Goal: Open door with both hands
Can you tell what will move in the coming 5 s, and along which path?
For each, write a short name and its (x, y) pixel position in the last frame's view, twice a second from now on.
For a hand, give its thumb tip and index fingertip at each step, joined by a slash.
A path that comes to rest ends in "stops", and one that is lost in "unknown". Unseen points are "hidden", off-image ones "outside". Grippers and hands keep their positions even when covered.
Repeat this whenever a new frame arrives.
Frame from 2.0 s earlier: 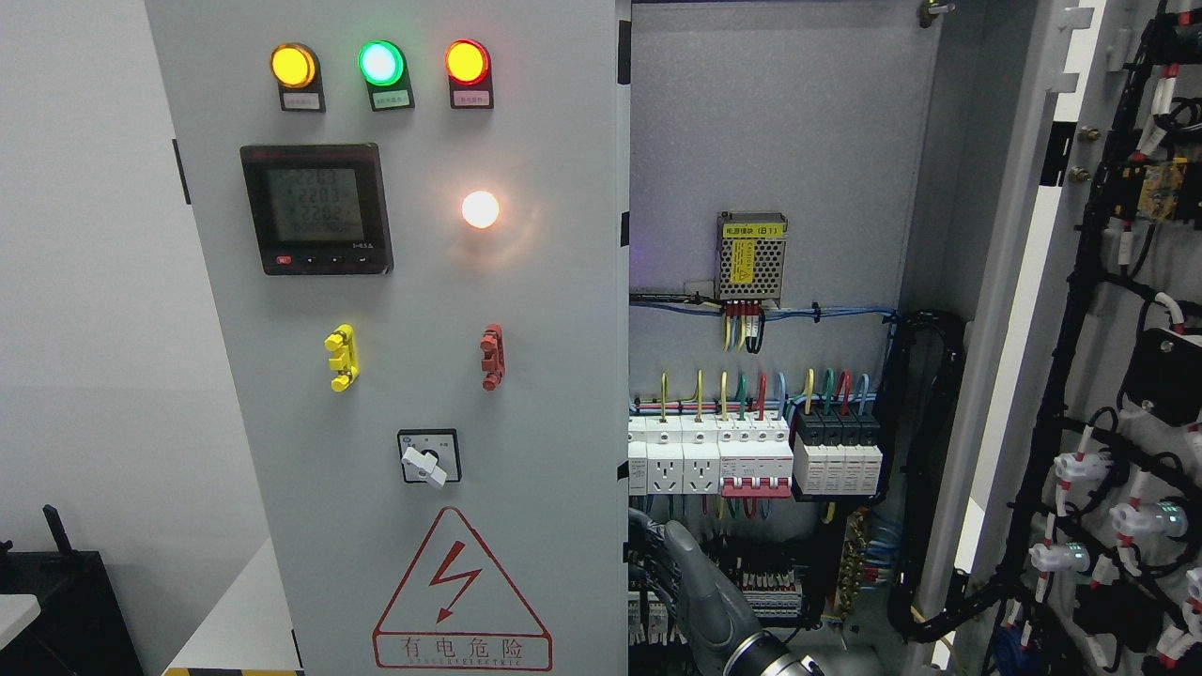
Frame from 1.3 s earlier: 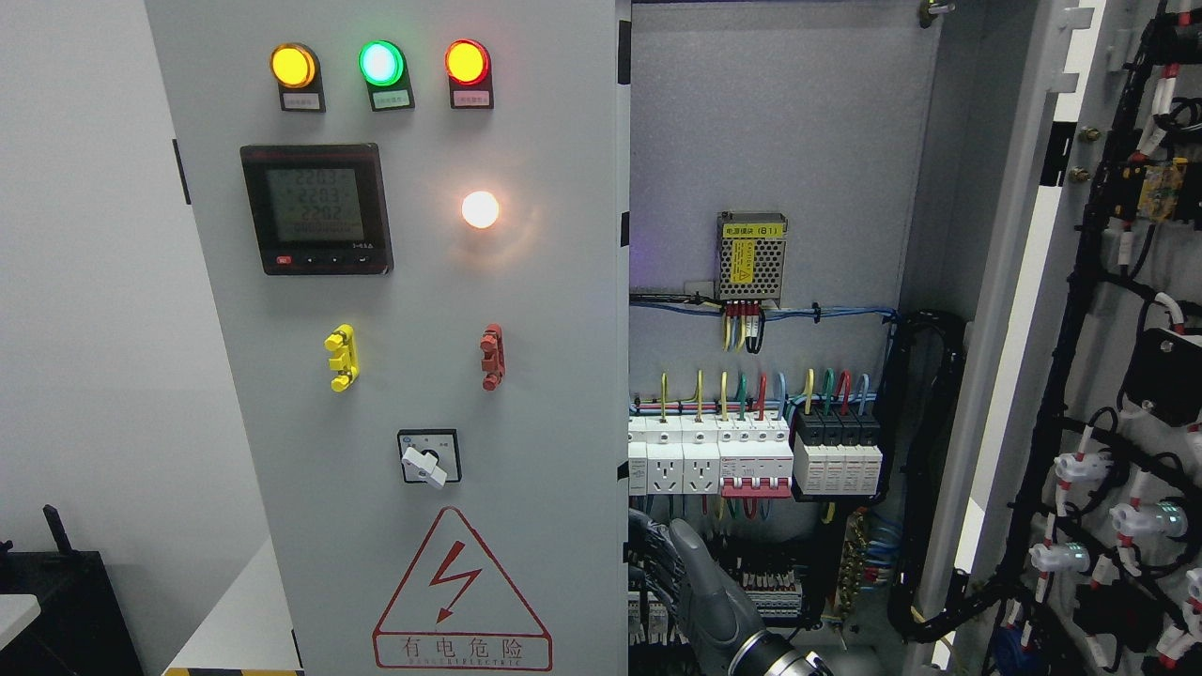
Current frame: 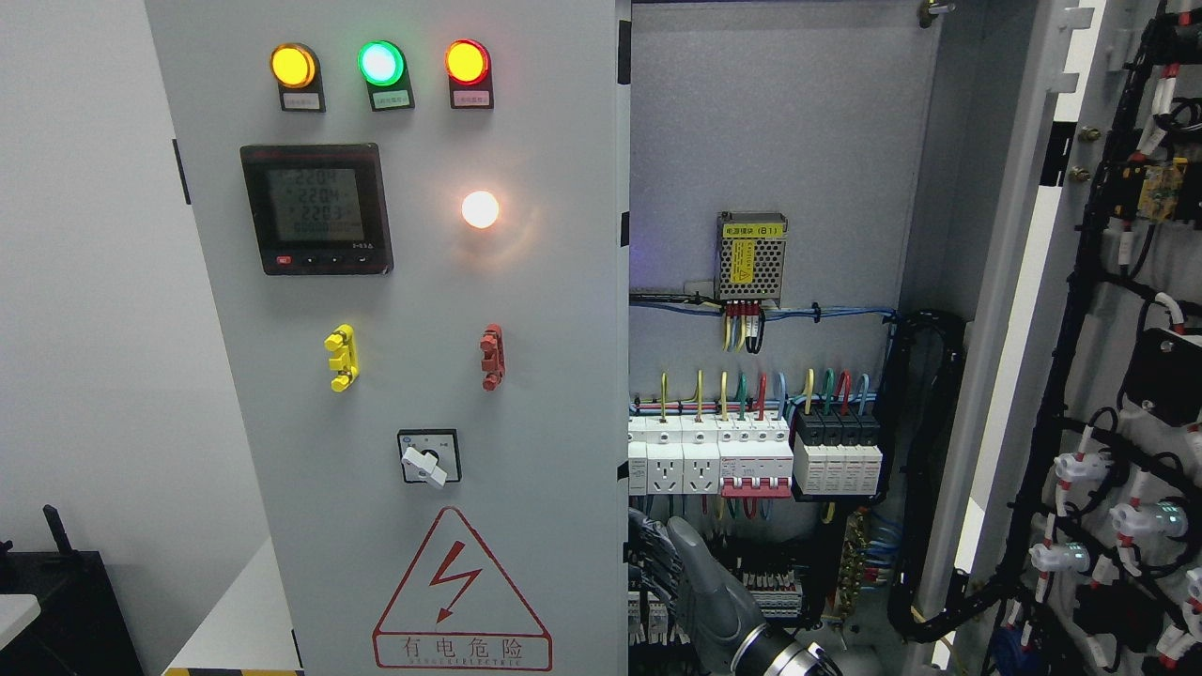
grey cabinet door with indicator lights and meter: (417, 338) (417, 338) (417, 338) (415, 338) (413, 338) (413, 338) (411, 338) (408, 338) (403, 338) (396, 338) (385, 338)
right robot hand: (672, 518)/(618, 509) (669, 516)/(616, 509) (668, 512)/(616, 509) (666, 512)/(615, 514) (662, 521)/(614, 526) (658, 534)/(613, 540) (652, 544)/(608, 553) (643, 552)/(602, 566) (631, 564)/(592, 581) (620, 587)/(579, 604) (602, 611)/(562, 627)

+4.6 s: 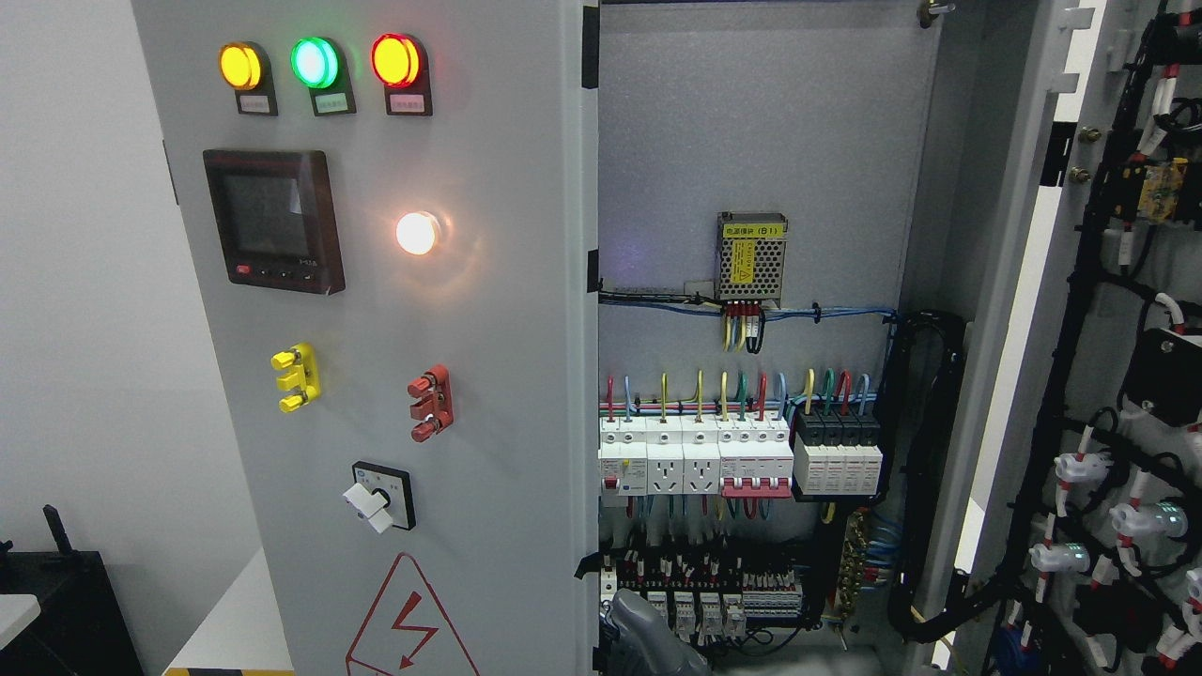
grey cabinet door with indicator lights and meter: (394, 338) (383, 338) (371, 338) (351, 338) (330, 338) (307, 338) (280, 338) (251, 338) (215, 338) (176, 338) (148, 338)
right robot hand: (618, 591)/(577, 608) (598, 616)/(558, 633) (577, 641)/(539, 657) (558, 661)/(520, 674) outside outside outside outside outside outside outside

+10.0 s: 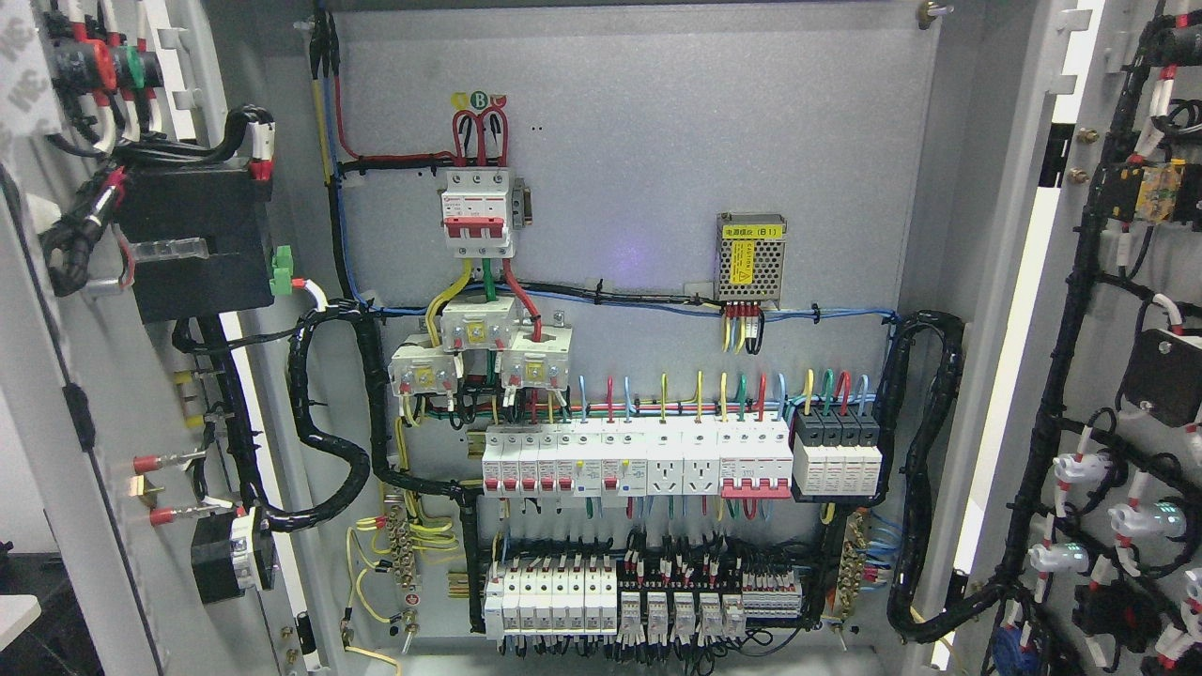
grey cabinet door with indicator lights and meter: (133, 338) (129, 342) (124, 346) (120, 349) (114, 354) (110, 357) (107, 357) stops

